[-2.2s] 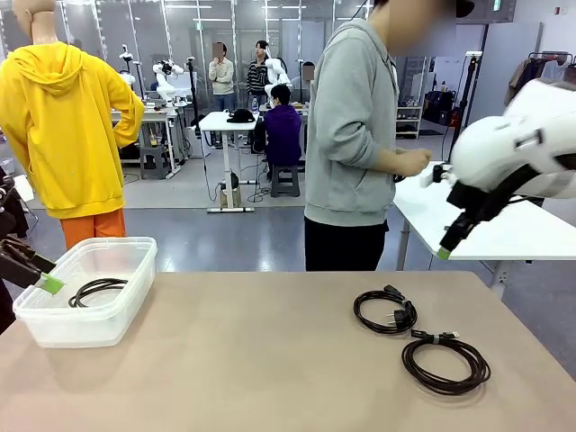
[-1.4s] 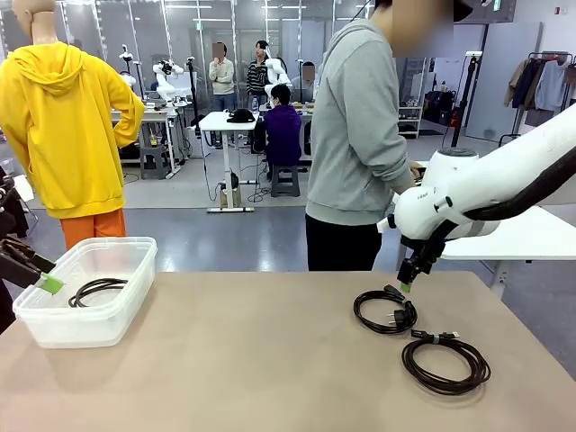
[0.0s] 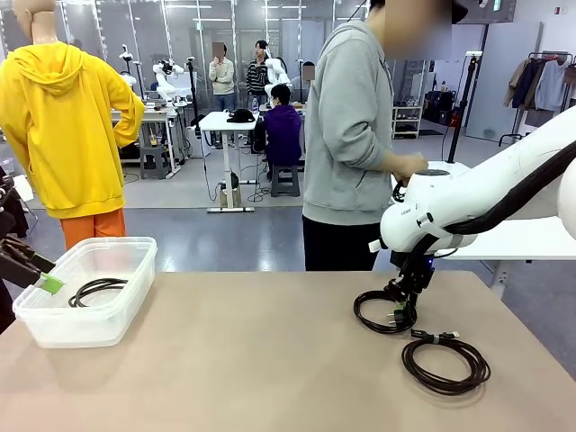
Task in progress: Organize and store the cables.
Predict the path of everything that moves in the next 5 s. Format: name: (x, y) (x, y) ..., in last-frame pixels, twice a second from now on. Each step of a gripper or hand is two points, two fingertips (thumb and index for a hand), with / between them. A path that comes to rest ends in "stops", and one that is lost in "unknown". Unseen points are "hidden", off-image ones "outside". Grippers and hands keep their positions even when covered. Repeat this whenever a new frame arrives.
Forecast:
coiled black power cord: (385, 311) (388, 312) (389, 312) (392, 300) (392, 288) (336, 288) (269, 294) (258, 310) (246, 326) (237, 339) (237, 339)
robot's right gripper: (412, 305)/(404, 309) (412, 304)/(407, 307) (412, 304)/(407, 307) (414, 299)/(409, 301) (418, 271)/(412, 273) (364, 268)/(358, 269) (281, 283)/(275, 284) (259, 312)/(253, 314) (272, 315)/(247, 322) (279, 306)/(248, 315) (293, 293)/(263, 303)

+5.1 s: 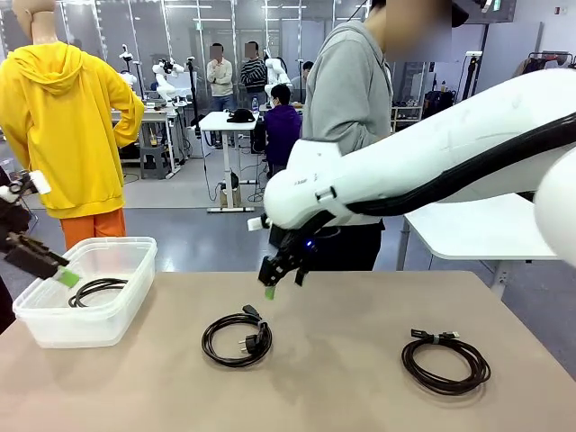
coiled black power cord: (237, 339) (237, 339) (237, 339) (237, 339) (237, 339) (237, 339) (237, 339) (237, 339) (237, 339) (237, 339) (234, 319)
coiled black extension cable: hidden hidden (411, 167) (414, 161) (416, 156) (416, 155) (414, 155) (414, 157) (413, 161) (409, 163) (403, 165)
hand on the left: outside outside (432, 144)/(436, 151) (433, 136)/(436, 143) (433, 130)/(437, 137) (435, 130)/(438, 137) (436, 133)/(439, 139) (436, 136)/(441, 145) (437, 138)/(441, 146) (439, 143)/(443, 150) (431, 146)/(435, 153)
hand on the right: outside outside outside outside outside outside outside (431, 129)/(439, 132) (433, 134)/(441, 137) (431, 140)/(440, 144) (425, 140)/(432, 146)
robot's left gripper: (78, 280)/(70, 264) (161, 249)/(136, 245) (235, 255)/(197, 255) (268, 267)/(229, 267) (270, 263)/(230, 263) (278, 271)/(238, 272) (283, 297)/(244, 300) (289, 316)/(250, 320) (284, 325)/(250, 329) (280, 328)/(257, 331) (271, 325)/(264, 326)
robot's right gripper: (300, 283)/(271, 294) (365, 241)/(341, 252) (462, 248)/(443, 262) (523, 267)/(508, 291) stops

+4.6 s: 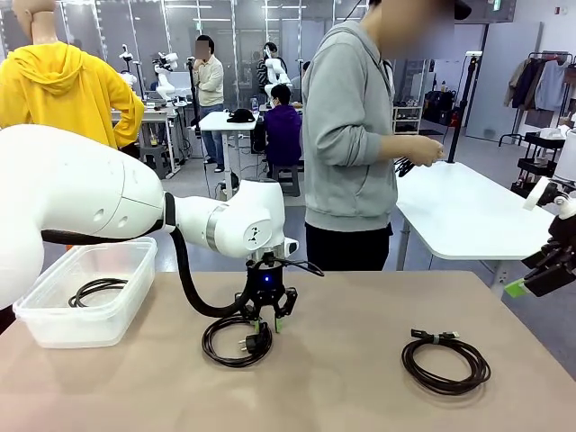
coiled black power cord: (237, 339) (233, 314) (229, 288) (226, 273) (222, 269) (161, 244) (68, 234) (41, 244) (60, 264) (87, 283) (97, 289)
coiled black extension cable: (408, 163) (402, 166) (396, 168) (393, 167) (393, 160) (389, 159) (387, 160) stops
hand on the left: (439, 144)/(444, 151) (429, 146)/(433, 153) (418, 149)/(422, 155) (412, 144)/(416, 150) (411, 131)/(414, 137) (408, 129)/(412, 134) (405, 130)/(410, 136) (402, 130)/(406, 137) (401, 131)/(405, 137) (403, 139)/(410, 145) (401, 144)/(408, 151)
hand on the right: (431, 141)/(439, 146) (423, 140)/(431, 145) (415, 139)/(422, 145) (410, 135)/(417, 141) (410, 128)/(417, 133) (405, 128)/(412, 132) (402, 129)/(408, 134) (399, 129)/(405, 134) (395, 129)/(403, 134) (392, 130)/(401, 134) (392, 134)/(398, 140)
robot's left gripper: (273, 329)/(264, 330) (271, 325)/(264, 326) (267, 287)/(260, 288) (261, 260)/(253, 259) (258, 259)/(251, 258) (194, 225)/(186, 223) (88, 230)/(80, 227) (76, 236)/(69, 233) (97, 257)/(90, 255) (124, 274)/(94, 269) (124, 263)/(89, 256)

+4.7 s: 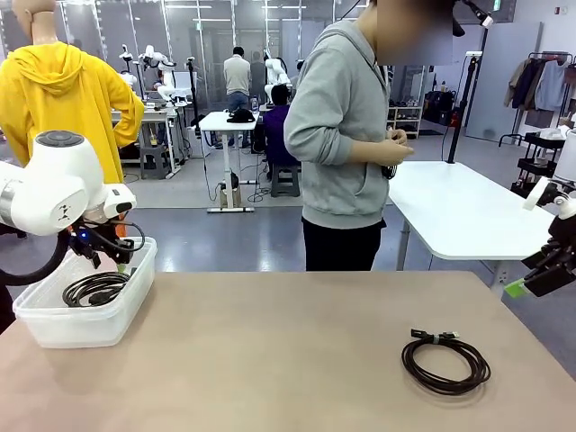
coiled black extension cable: (389, 162) (386, 164) (381, 171) (370, 192) (359, 213) (320, 266) (312, 317) stops
hand on the left: (404, 144)/(413, 150) (398, 144)/(405, 152) (389, 150)/(392, 159) (367, 180)/(364, 192) (346, 211)/(337, 224) (309, 260)/(301, 271) (295, 307)/(282, 318) (290, 288)/(279, 298) (277, 272)/(268, 281) (285, 265)/(279, 272) (297, 256)/(291, 261)
hand on the right: (392, 131)/(399, 135) (392, 136)/(398, 143) (390, 146)/(395, 154) (378, 177)/(387, 183) (366, 207)/(378, 212) (349, 226)/(359, 242) (372, 239)/(375, 248) (370, 249)/(372, 258) (371, 257)/(373, 266) (385, 256)/(385, 264) (388, 257)/(387, 266)
robot's left gripper: (123, 269)/(95, 264) (123, 262)/(87, 256) (123, 262)/(87, 256) (123, 262)/(87, 256) (123, 262)/(87, 256) (123, 256)/(87, 250) (115, 253)/(84, 246) (108, 267)/(82, 255) (117, 271)/(94, 254) (150, 305)/(147, 270) (178, 309)/(174, 273)
robot's right gripper: (525, 266)/(510, 291) (525, 267)/(510, 291) (525, 266)/(510, 291) (525, 266)/(510, 291) (525, 267)/(510, 291) (525, 261)/(512, 289) (504, 242)/(499, 276) (490, 247)/(489, 282) stops

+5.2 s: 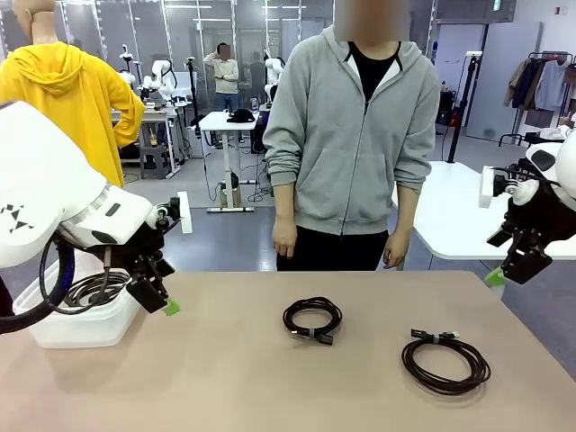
coiled black extension cable: (312, 319) (312, 319) (312, 319) (312, 319) (312, 319) (312, 319) (312, 319) (312, 319) (311, 317) (307, 270) (285, 253)
hand on the left: (293, 253)/(287, 257) (257, 257)/(251, 263) (221, 261)/(216, 268) (204, 263)/(198, 271) (213, 262)/(208, 270) (235, 259)/(230, 267) (249, 261)/(243, 268) (254, 263)/(248, 270) (248, 263)/(243, 271) stops
hand on the right: (386, 259)/(385, 267) (355, 259)/(354, 267) (323, 258)/(322, 267) (308, 256)/(306, 265) (316, 252)/(314, 262) (331, 257)/(330, 266) (339, 257)/(339, 266) (345, 261)/(345, 269) (340, 261)/(339, 269) (336, 263)/(339, 270) (336, 263)/(339, 270)
robot's left gripper: (174, 309)/(170, 273) (197, 302)/(194, 267) (278, 318)/(275, 286) (296, 321)/(291, 290) (309, 329)/(309, 300) (309, 338)/(311, 310) (309, 340)/(309, 314) (313, 334)/(312, 324) (315, 334)/(314, 329) (307, 281)/(307, 277) (292, 251)/(293, 247)

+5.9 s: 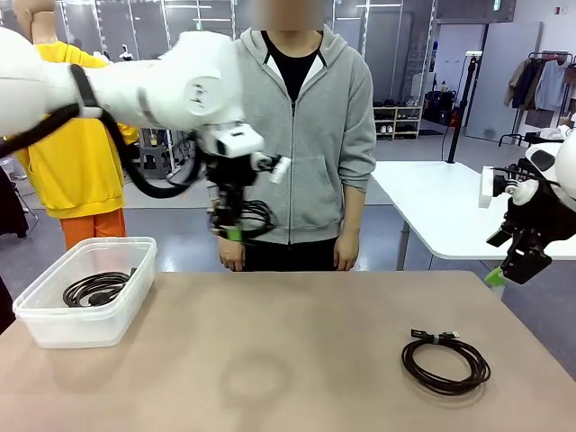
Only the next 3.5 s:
coiled black extension cable: (245, 221) (120, 220) (77, 243) (90, 272) (97, 290) stops
robot's left gripper: (226, 235)/(228, 232) (92, 241)/(96, 238) (60, 264)/(64, 260) (78, 295)/(87, 287) (75, 292)/(86, 280) (70, 292)/(86, 274) stops

